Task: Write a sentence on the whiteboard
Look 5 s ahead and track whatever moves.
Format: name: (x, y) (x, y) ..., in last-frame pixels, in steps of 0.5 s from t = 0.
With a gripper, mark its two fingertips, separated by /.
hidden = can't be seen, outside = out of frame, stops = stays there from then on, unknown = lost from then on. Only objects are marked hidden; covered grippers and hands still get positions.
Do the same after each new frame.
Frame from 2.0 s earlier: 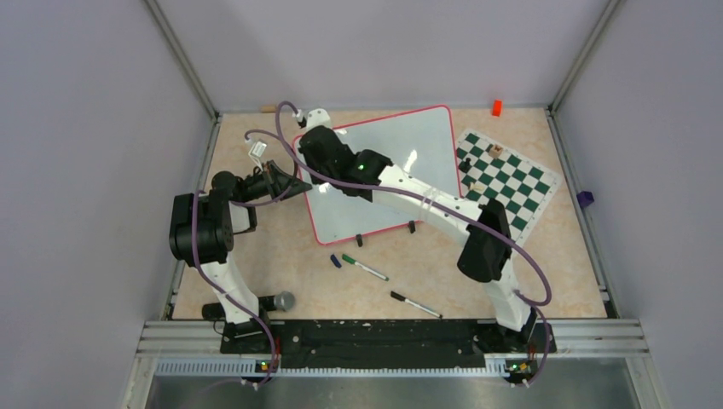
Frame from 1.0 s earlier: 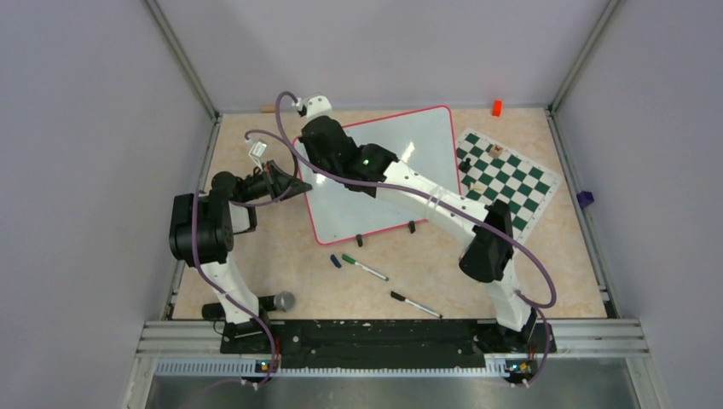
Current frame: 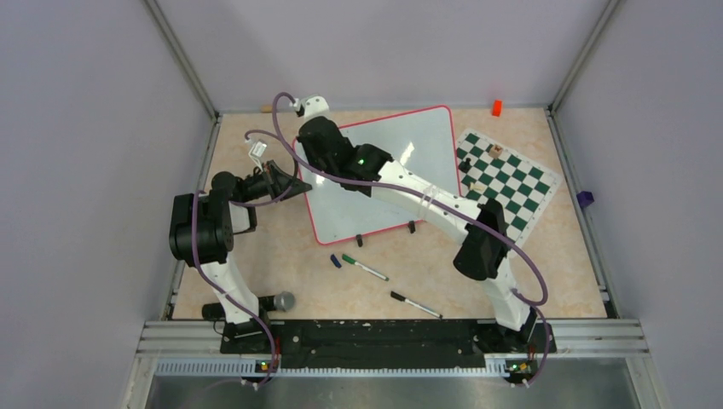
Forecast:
blue whiteboard marker: hidden hidden hidden hidden hidden (310, 152) (323, 142) (344, 155) (358, 153) (349, 148) (331, 150)
robot's right gripper: (312, 151)/(315, 150) (316, 150)/(319, 149) (321, 153)/(324, 151) (319, 161)/(321, 159) (315, 165)/(317, 164) (321, 164)/(323, 163) (331, 150)/(333, 149) (350, 166)/(353, 165) (360, 160)/(362, 159) (344, 154)/(346, 152) (332, 163)/(334, 161)

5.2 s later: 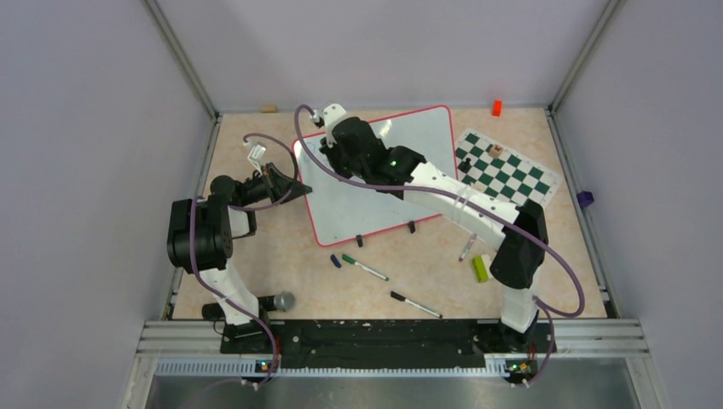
robot's right gripper: (332, 162)/(334, 160) (329, 156)/(331, 154) (328, 155)/(331, 153) (331, 152)/(334, 150) (333, 157)/(335, 155) (334, 162)/(337, 160) (335, 161)/(337, 159) (333, 158)/(335, 156) (334, 153)/(336, 151) (334, 152)/(337, 150) (344, 149)/(347, 147)

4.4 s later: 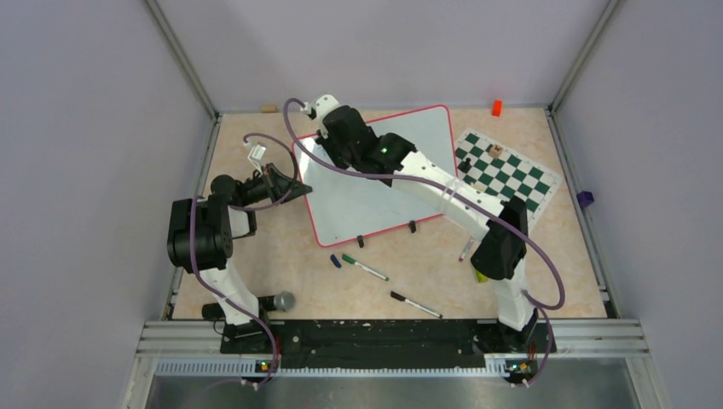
blue whiteboard marker: (320, 141) (329, 139) stops

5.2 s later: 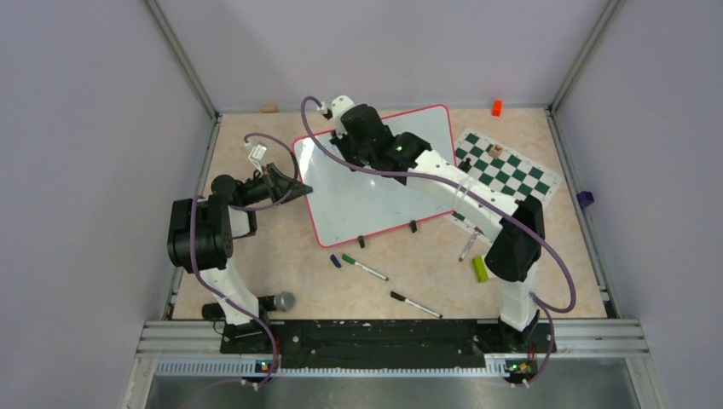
blue whiteboard marker: (334, 141) (347, 142) (361, 133) (369, 134) (371, 139) (363, 135) (354, 133) (348, 134) stops
robot's right gripper: (347, 155)/(349, 153) (355, 155)/(357, 153) (367, 144)/(369, 143) (368, 140)/(370, 138) (372, 147)/(375, 145) (368, 143)/(371, 142) (358, 146)/(361, 144) (357, 149)/(359, 147) (356, 143)/(358, 141) (355, 145)/(357, 143) (352, 148)/(355, 146)

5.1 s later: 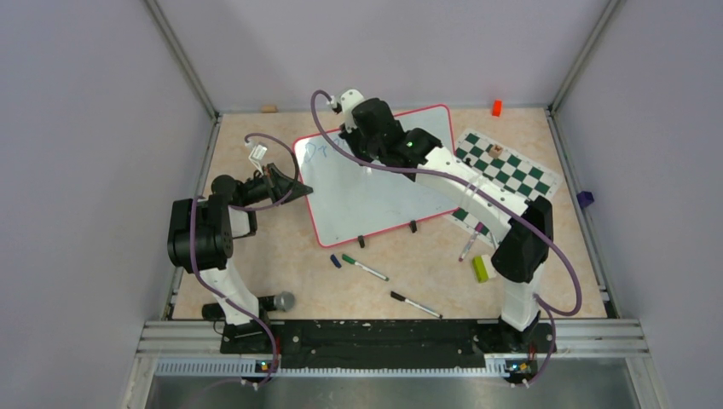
robot's right gripper: (353, 150)/(355, 148) (356, 148)/(359, 146) (356, 143)/(358, 141) (356, 146)/(358, 144) (359, 151)/(361, 149) (363, 144)/(365, 142) (363, 139)/(366, 137) (363, 141)/(366, 139) (366, 151)/(368, 149) (366, 148)/(368, 147) (365, 141)/(367, 140)

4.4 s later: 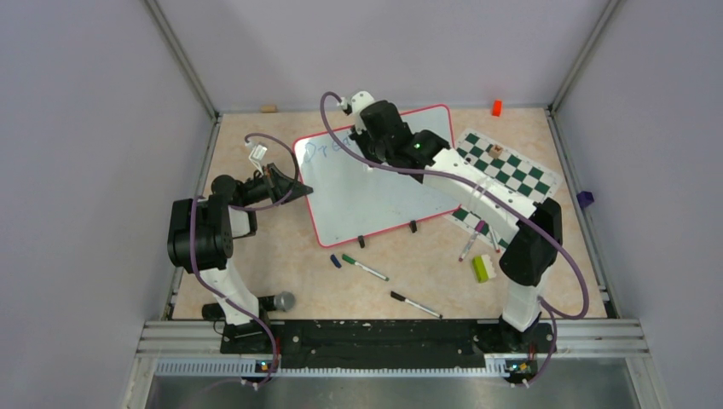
blue whiteboard marker: (354, 138) (354, 134) (354, 130) (355, 130) (357, 132) (358, 127) (359, 126) (360, 125) (362, 128) (365, 129) (369, 125)
robot's right gripper: (366, 150)/(368, 148) (365, 141)/(367, 139) (366, 141)/(368, 139) (368, 143)/(371, 142) (370, 147)/(373, 145) (370, 141)/(372, 139) (370, 140)/(372, 138) (372, 139)/(375, 137) (376, 146)/(378, 144) (380, 147)/(383, 146) (383, 139)/(385, 137)

